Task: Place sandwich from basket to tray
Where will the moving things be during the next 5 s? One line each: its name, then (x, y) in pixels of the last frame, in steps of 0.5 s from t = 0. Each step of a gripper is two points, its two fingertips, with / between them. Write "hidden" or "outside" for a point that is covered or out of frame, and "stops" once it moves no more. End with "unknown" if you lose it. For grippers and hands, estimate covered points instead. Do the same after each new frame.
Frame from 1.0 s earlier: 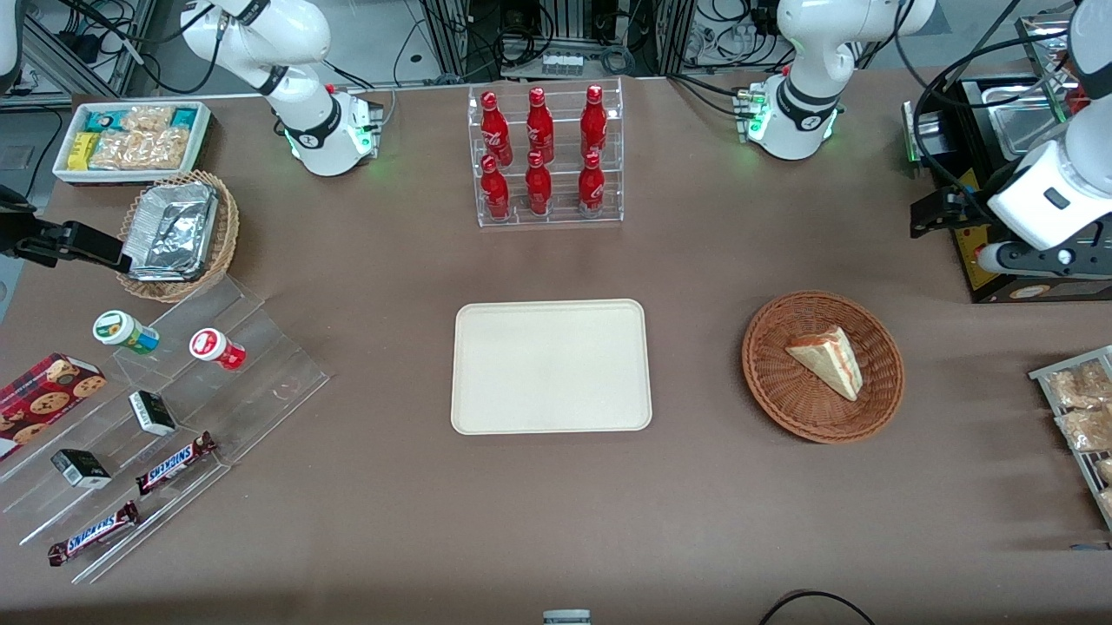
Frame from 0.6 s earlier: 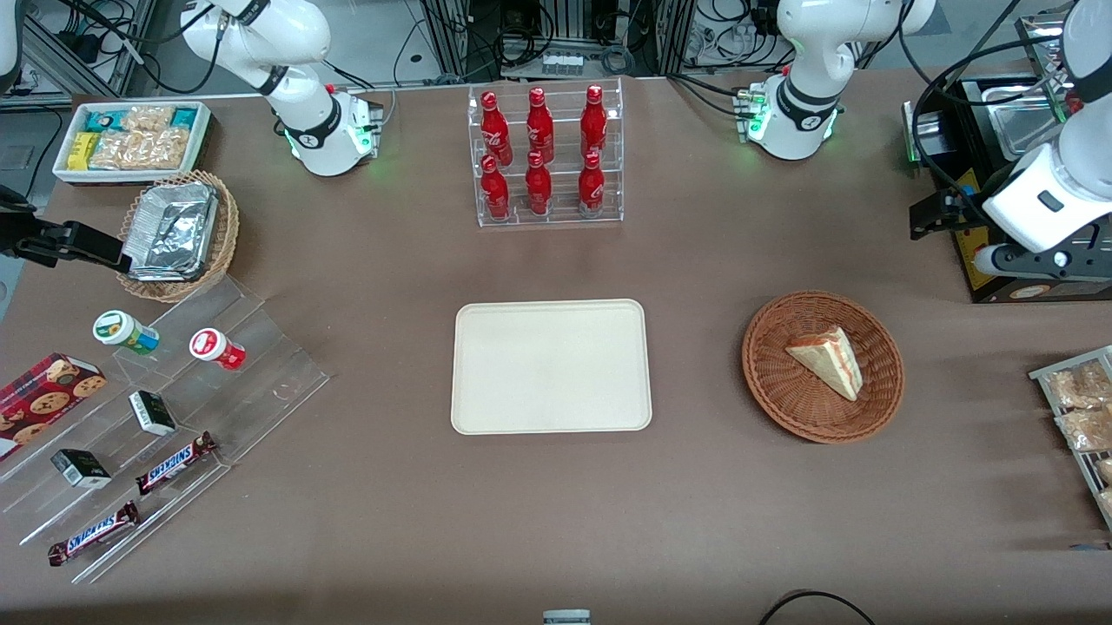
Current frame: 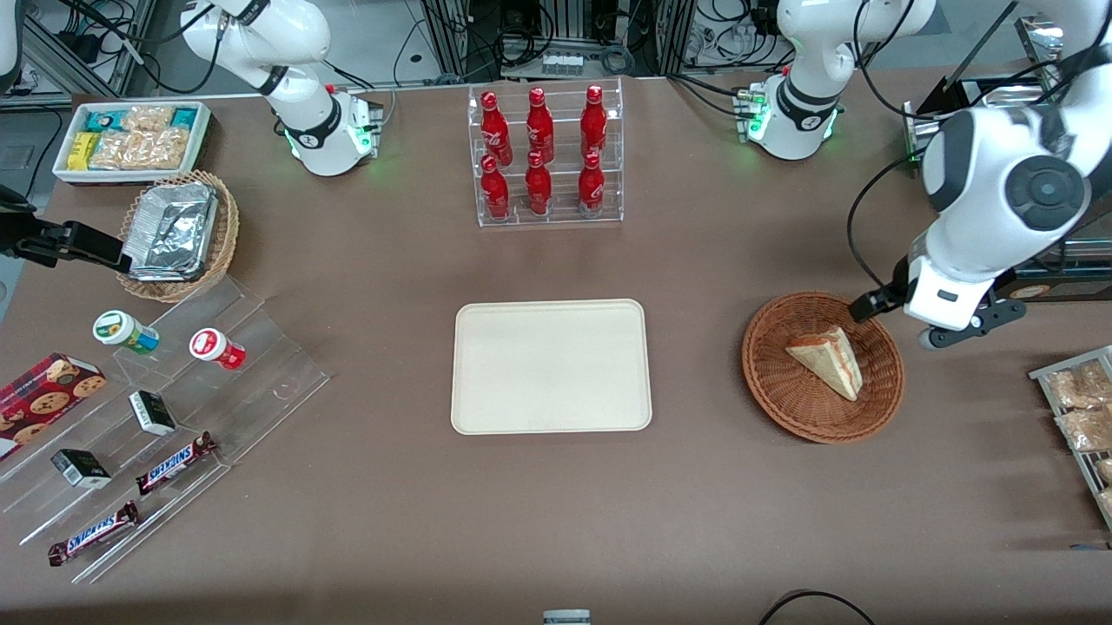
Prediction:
triangular sandwich: (829, 361) (829, 361) (829, 361) (828, 361) (805, 353) (742, 331) (627, 330) (570, 349) (553, 366) stops
gripper: (861, 316)/(912, 296) (846, 344)/(877, 310) (824, 356)/(849, 323) (826, 351)/(838, 333) (824, 337)/(829, 332) (757, 300)/(765, 296) (617, 290)/(625, 288) (563, 317)/(570, 316) (550, 336)/(557, 334) (540, 343)/(562, 339) (539, 344)/(587, 330)

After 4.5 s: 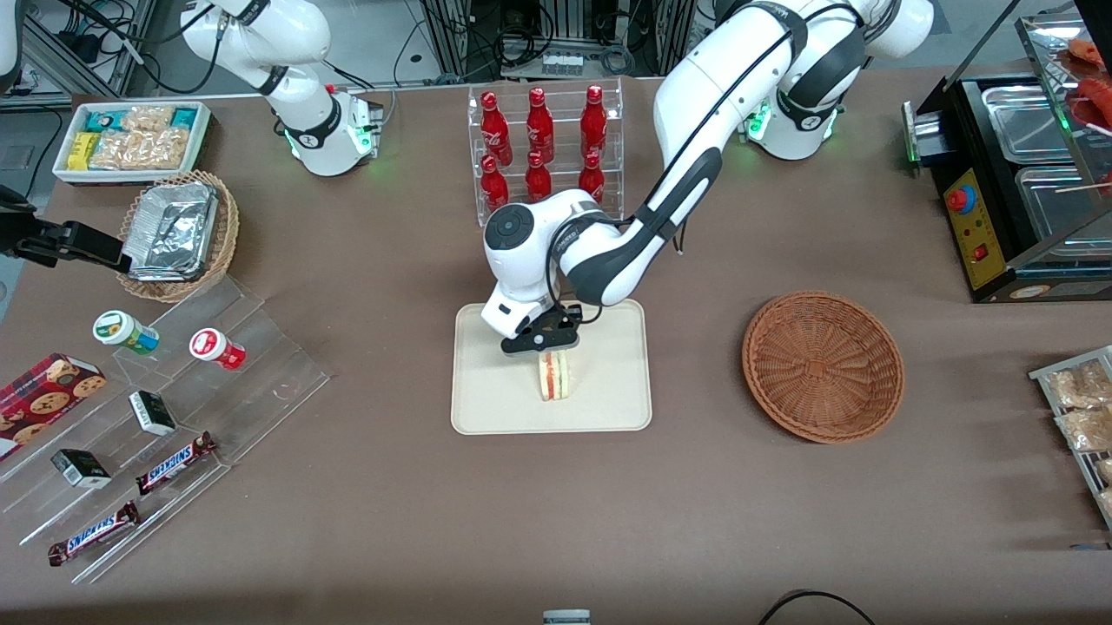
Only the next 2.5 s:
gripper: (540, 343)/(562, 340) (538, 344)/(586, 330) (655, 306)/(713, 285) (822, 238)/(892, 230) (919, 203)/(989, 205) (919, 206)/(989, 209)

